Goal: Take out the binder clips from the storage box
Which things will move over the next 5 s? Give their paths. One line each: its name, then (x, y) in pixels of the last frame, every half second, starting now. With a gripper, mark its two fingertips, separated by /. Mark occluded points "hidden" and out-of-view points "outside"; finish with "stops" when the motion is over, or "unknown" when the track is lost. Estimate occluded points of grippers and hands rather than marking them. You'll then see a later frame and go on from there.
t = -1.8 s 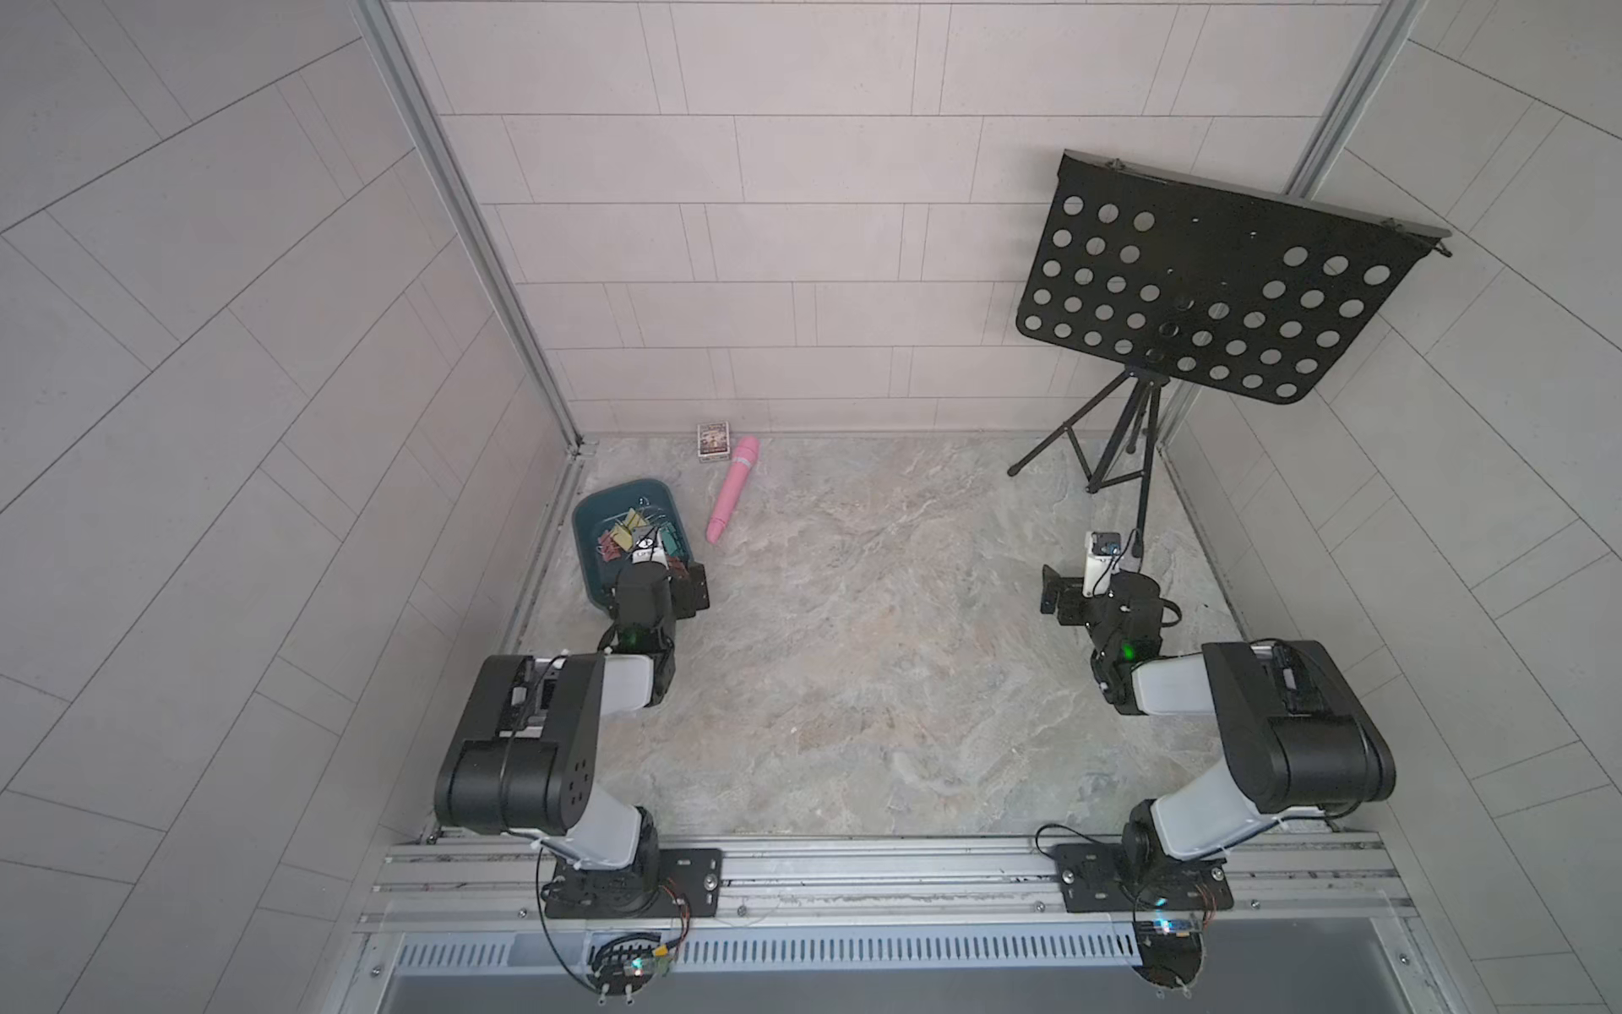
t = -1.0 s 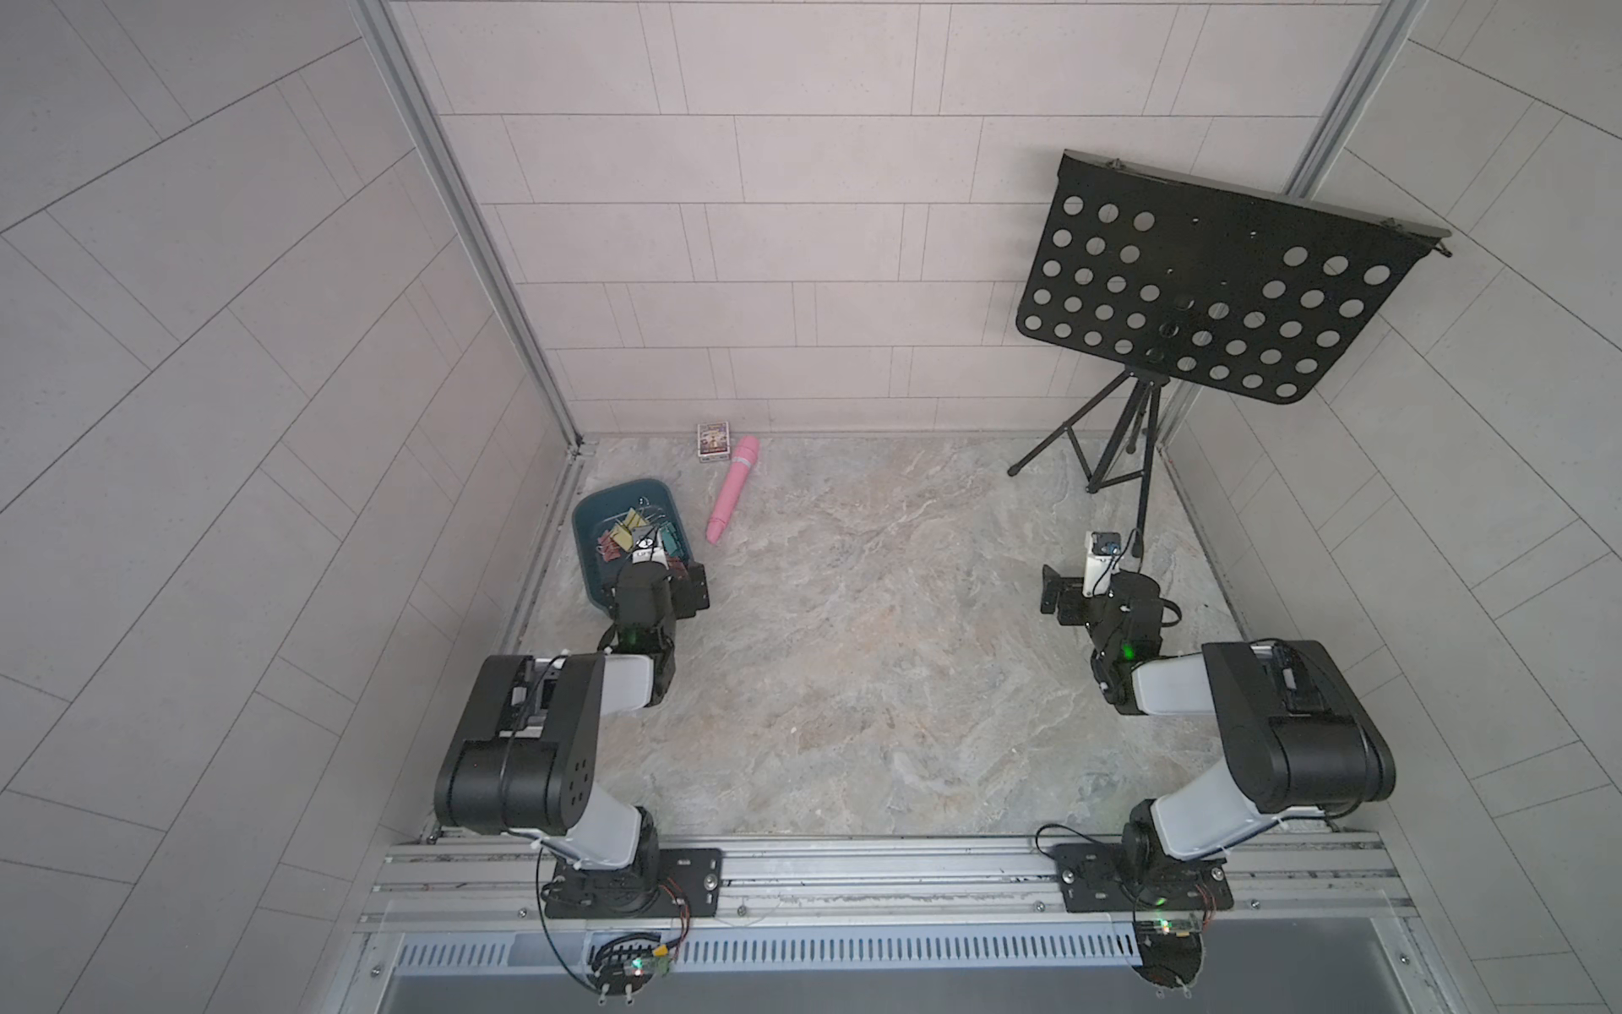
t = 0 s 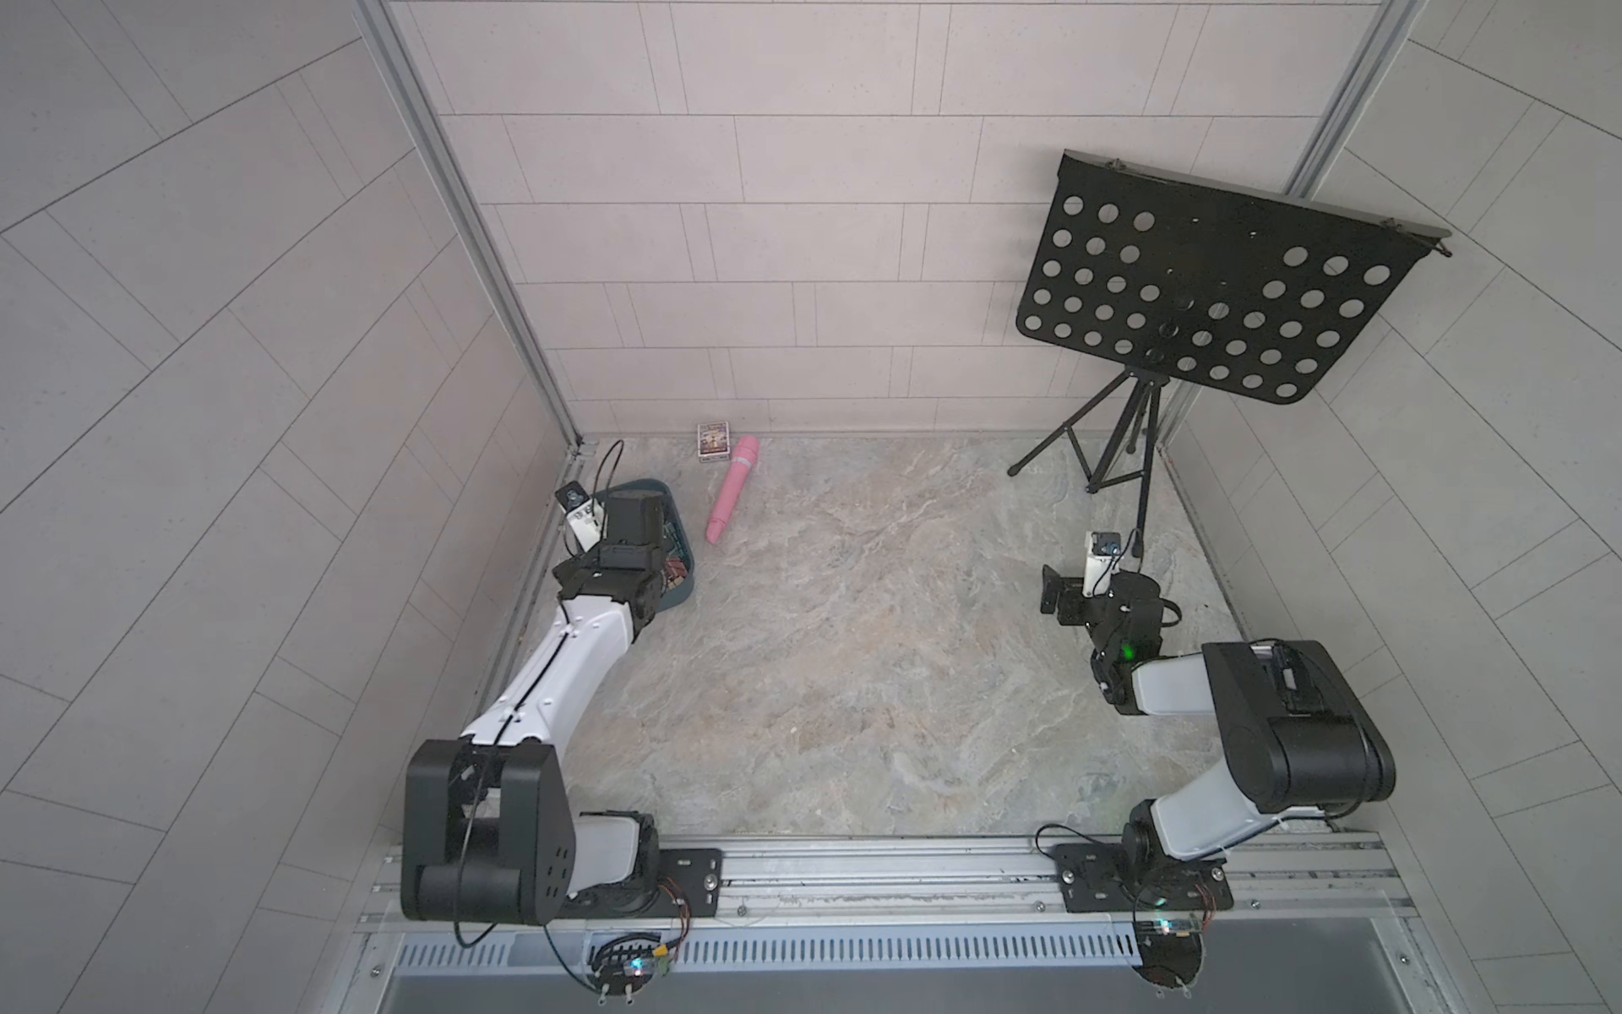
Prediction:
teal storage box: (631, 545) (631, 545) (631, 545) (631, 545) (635, 549) (646, 562) (650, 573) (651, 582) (663, 594) (692, 602) (747, 601)
yellow binder clip: hidden hidden (623, 535) (623, 535) (625, 539) hidden hidden (653, 555) (676, 570) (710, 579) (769, 585)
pink binder clip: hidden hidden hidden hidden hidden (677, 573) (677, 581) (677, 593) (685, 607) (706, 615) (754, 614)
pink binder clip: hidden hidden (608, 548) (608, 548) (612, 552) hidden hidden hidden (658, 568) (692, 574) (753, 575)
left gripper: (644, 593)/(623, 573) (644, 619)/(626, 593) (636, 634)/(641, 601) (640, 627)/(643, 603) (645, 626)/(646, 609) (644, 640)/(646, 625) (640, 651)/(643, 636) (635, 661)/(638, 646) (635, 674)/(641, 658) (646, 677)/(654, 662) (687, 667)/(699, 654)
right gripper: (1042, 608)/(1044, 568) (1042, 608)/(1044, 568) (1037, 586)/(1034, 540) (1026, 594)/(1015, 546) stops

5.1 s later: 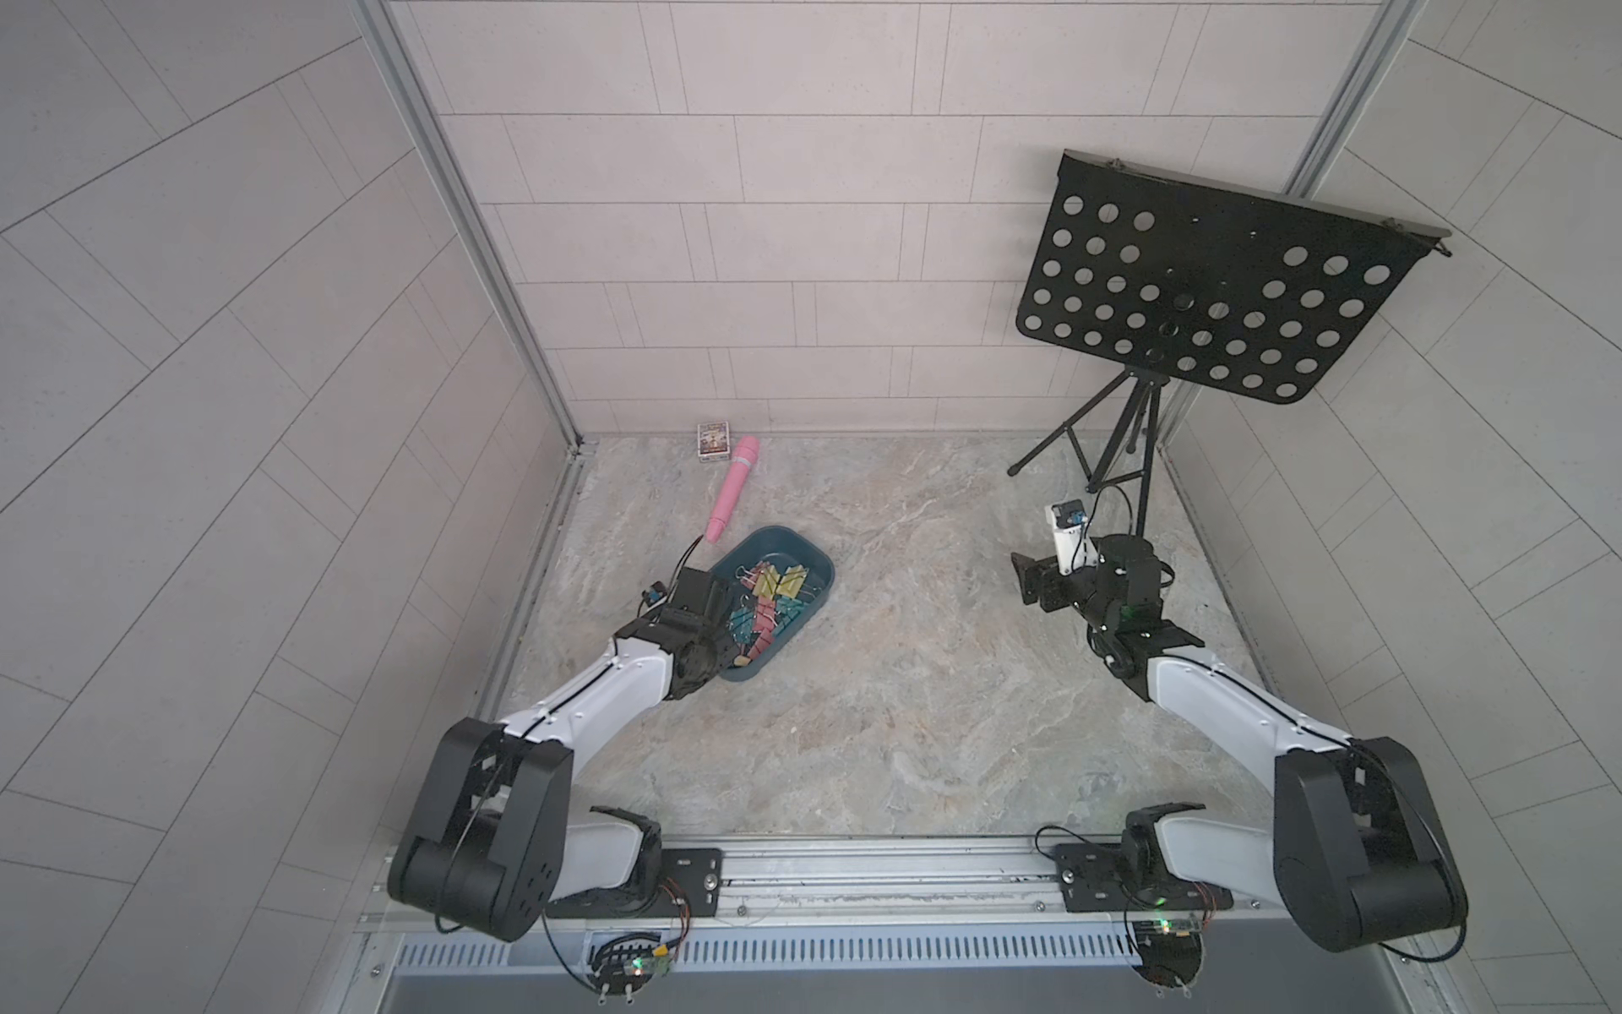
teal storage box: (760, 601) (809, 590) (844, 578) (856, 571) stops
yellow binder clip: (783, 586) (839, 584) (875, 577) (887, 573) stops
pink binder clip: (765, 613) (812, 604) (846, 595) (859, 591) stops
pink binder clip: (768, 575) (826, 568) (869, 562) (884, 560) (886, 560) (889, 560) (892, 560) (892, 560) (892, 560) hidden hidden
left gripper: (697, 664)/(710, 651) (740, 626)/(755, 619) (767, 593)/(782, 591) (775, 578)/(790, 578) (775, 571)/(791, 571) (777, 555)/(793, 555) (780, 546)/(795, 546) (779, 553)/(794, 553) (776, 561)/(791, 561) stops
right gripper: (1024, 601)/(1011, 555) (1024, 601)/(1011, 555) (1018, 592)/(1001, 548) (980, 586)/(952, 545) (931, 582)/(903, 552) (907, 575)/(883, 553) (903, 567)/(882, 551) (902, 567)/(882, 554) stops

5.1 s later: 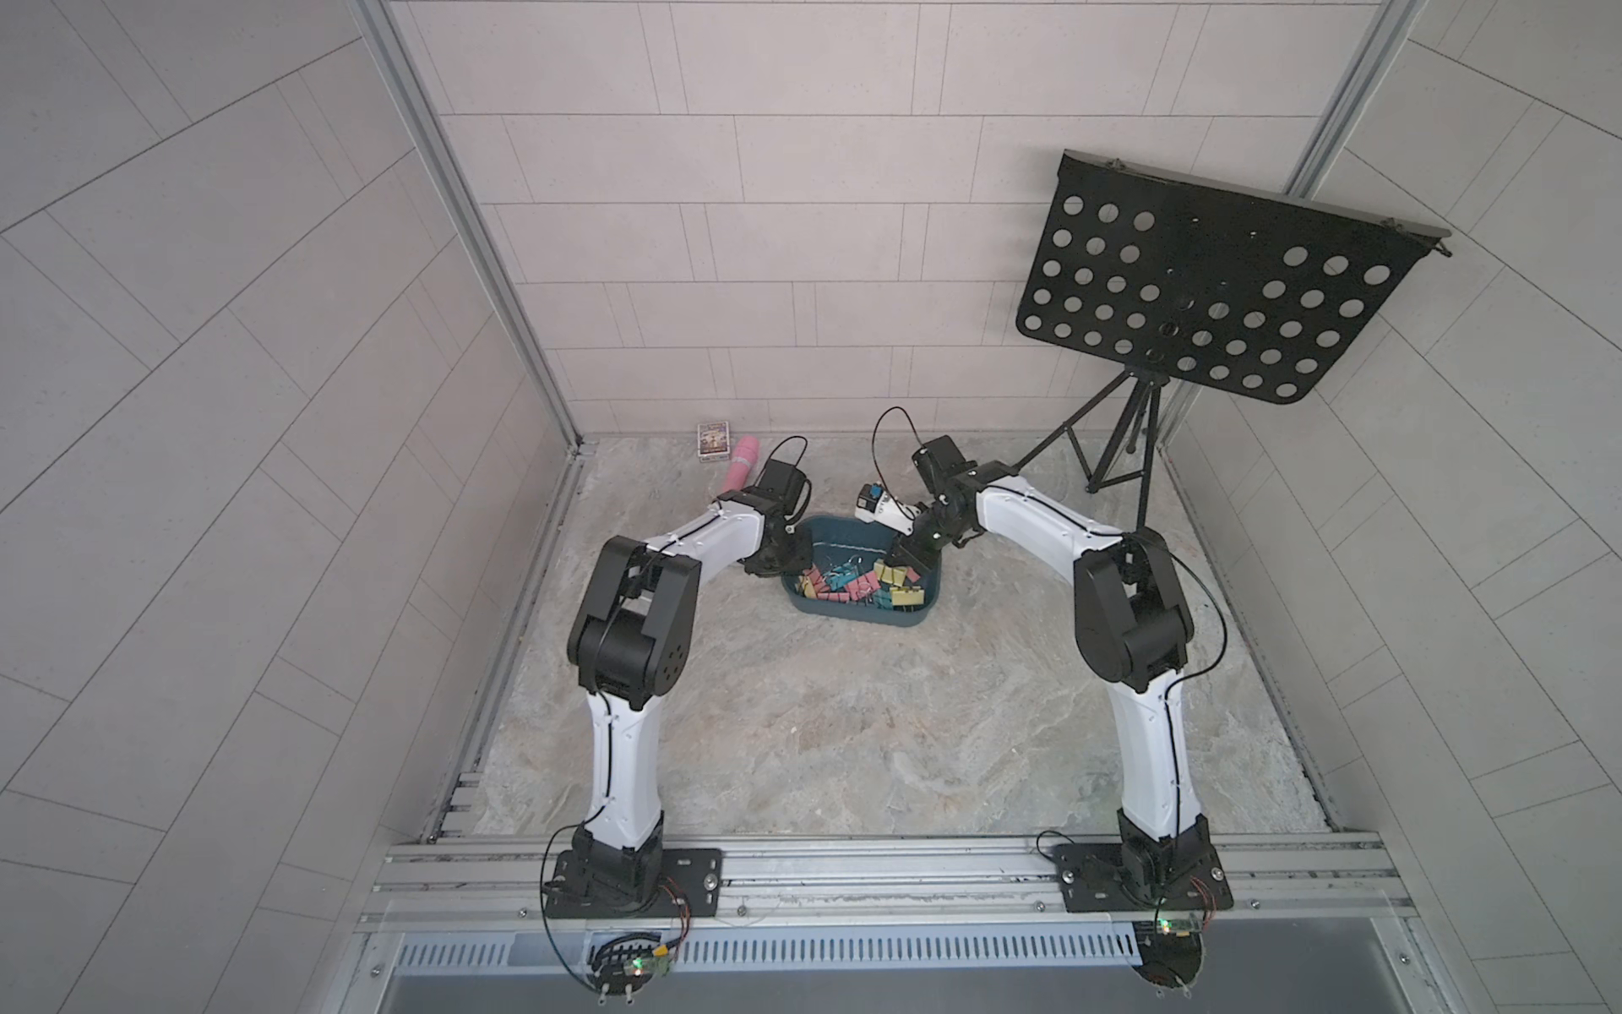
yellow binder clip: (895, 575) (888, 546) (909, 523) (936, 501) (946, 500) (935, 522) stops
right gripper: (897, 565)/(890, 563) (895, 536)/(887, 533) (917, 513)/(911, 509) (946, 493)/(940, 486) (956, 492)/(951, 484) (945, 515)/(940, 507) (943, 517)/(938, 509) (947, 520)/(941, 511) (953, 522)/(945, 511) (959, 520)/(952, 508) (953, 513)/(944, 497)

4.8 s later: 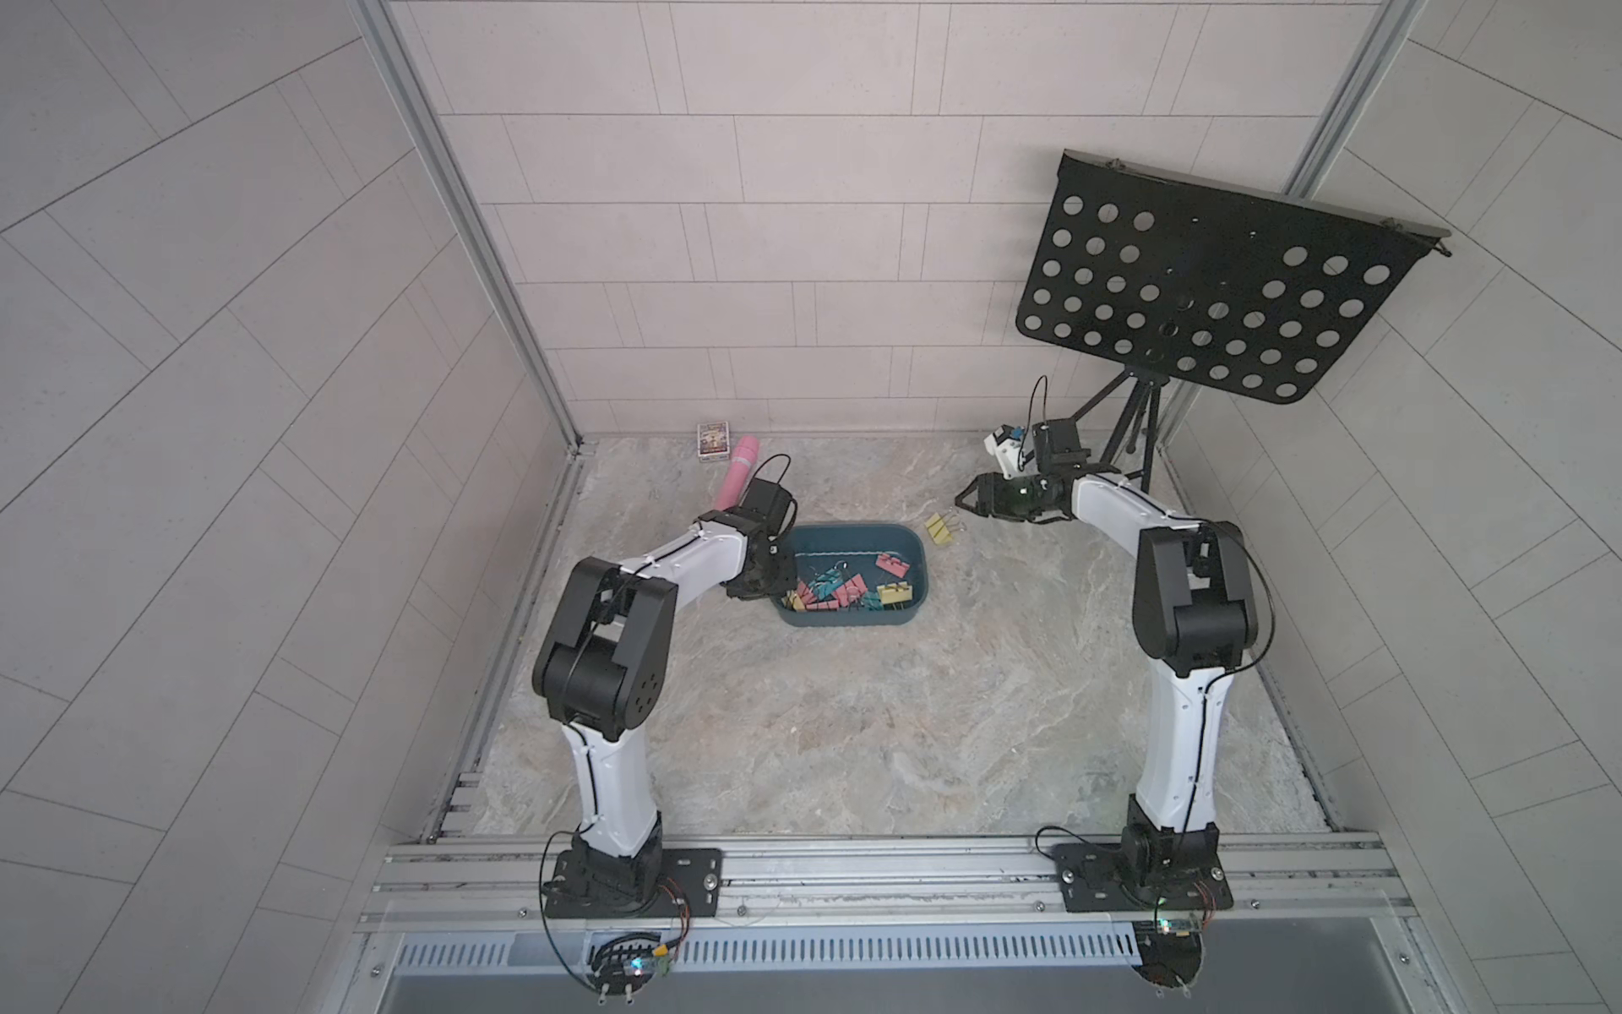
pink binder clip: (849, 591) (849, 591) (849, 591) (849, 591) (849, 591) (849, 591) (849, 591) (849, 591) (848, 591) (852, 583) (871, 561)
right gripper: (963, 512)/(956, 497) (937, 514)/(928, 498) (906, 520)/(895, 506) (866, 541)/(853, 529) (849, 563)/(836, 550) (848, 566)/(834, 554) (847, 570)/(833, 558) (847, 575)/(833, 563) (848, 577)/(838, 569) (852, 568)/(844, 563) (869, 546)/(861, 541)

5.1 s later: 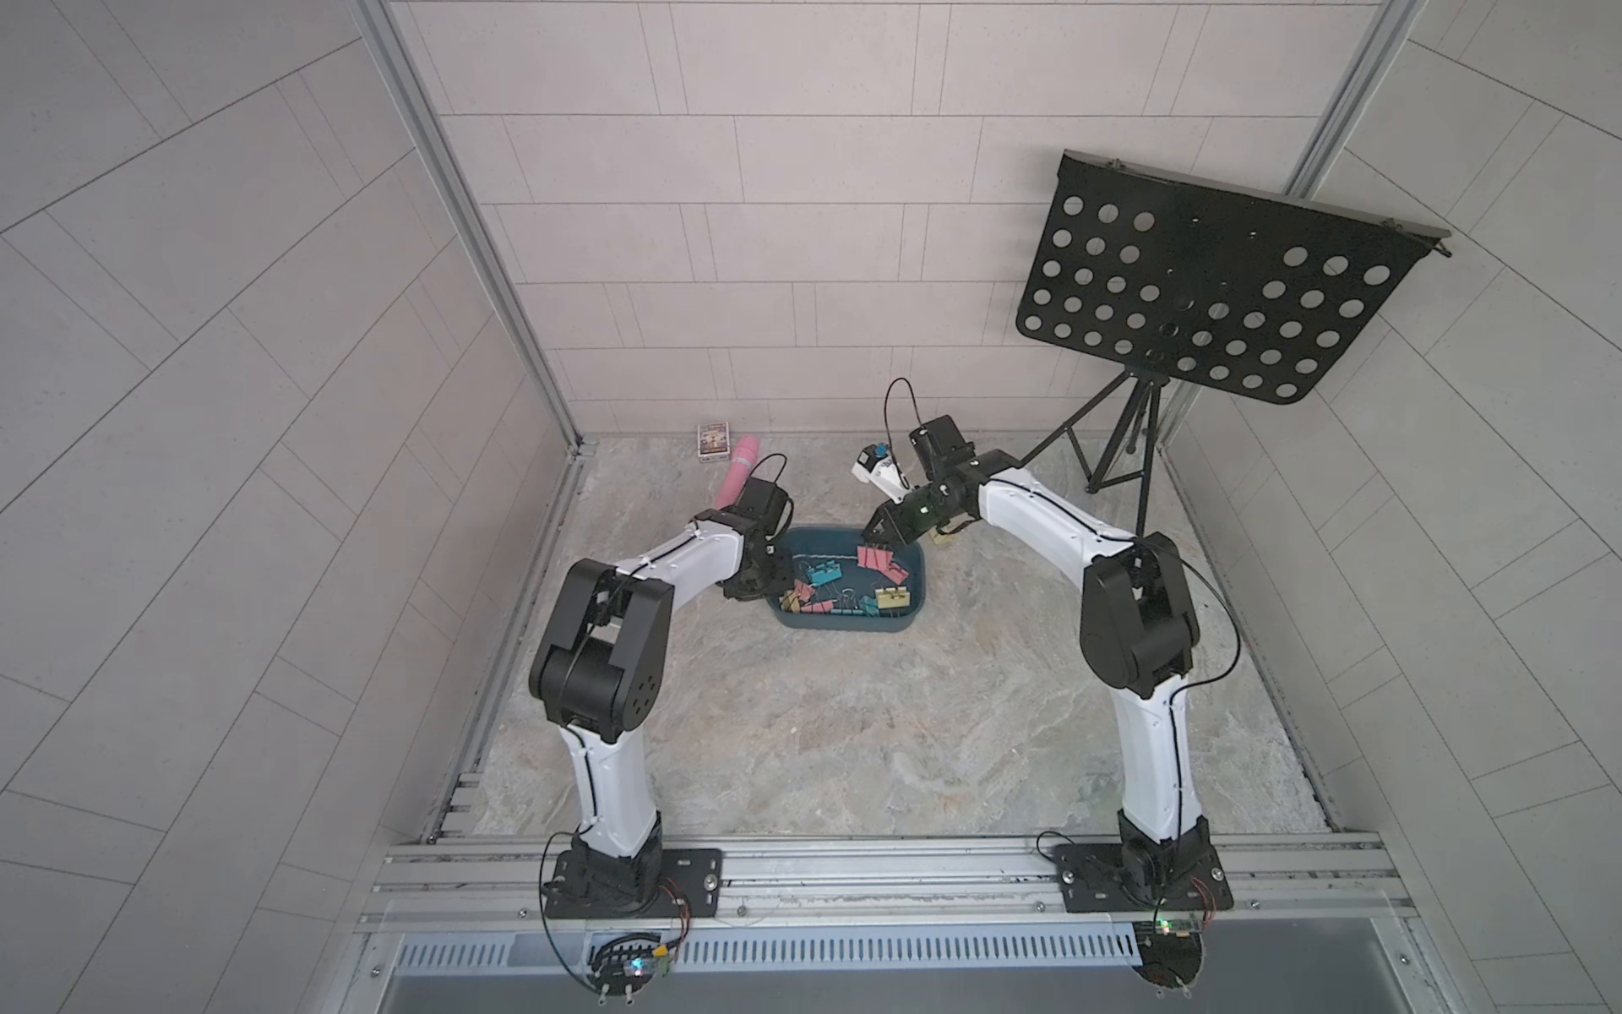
pink binder clip: (874, 558) (936, 513) (971, 507) (985, 519) (983, 522) (985, 519) (986, 517) (984, 519) (986, 522) (986, 522) hidden
right gripper: (872, 542)/(864, 537) (941, 500)/(933, 492) (978, 494)/(971, 487) (995, 506)/(987, 499) (996, 509)/(989, 502) (996, 508)/(990, 500) (996, 507)/(991, 499) (996, 511)/(989, 499) (1005, 508)/(993, 490) (956, 509)/(941, 489) (889, 564)/(871, 546)

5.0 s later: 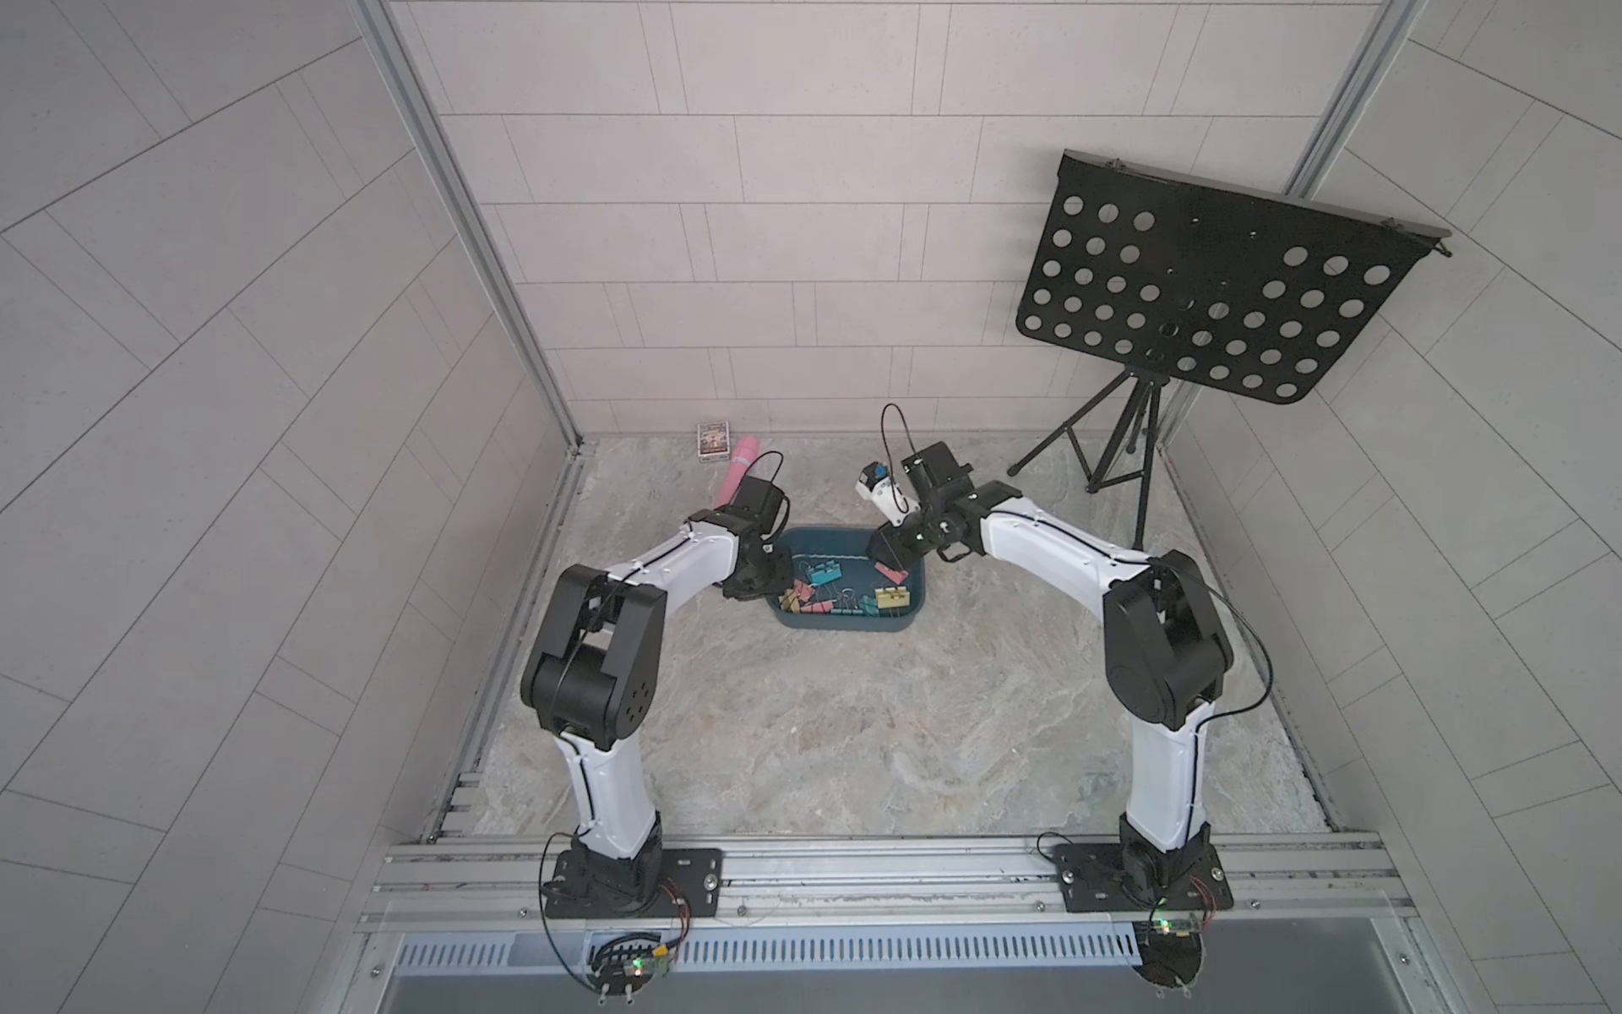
right gripper: (884, 568)/(867, 550) (891, 577)/(870, 560) (895, 582)/(875, 566) (897, 578)/(882, 567) (916, 559)/(903, 549) (965, 544)/(953, 534) (1004, 554)/(991, 544) stops

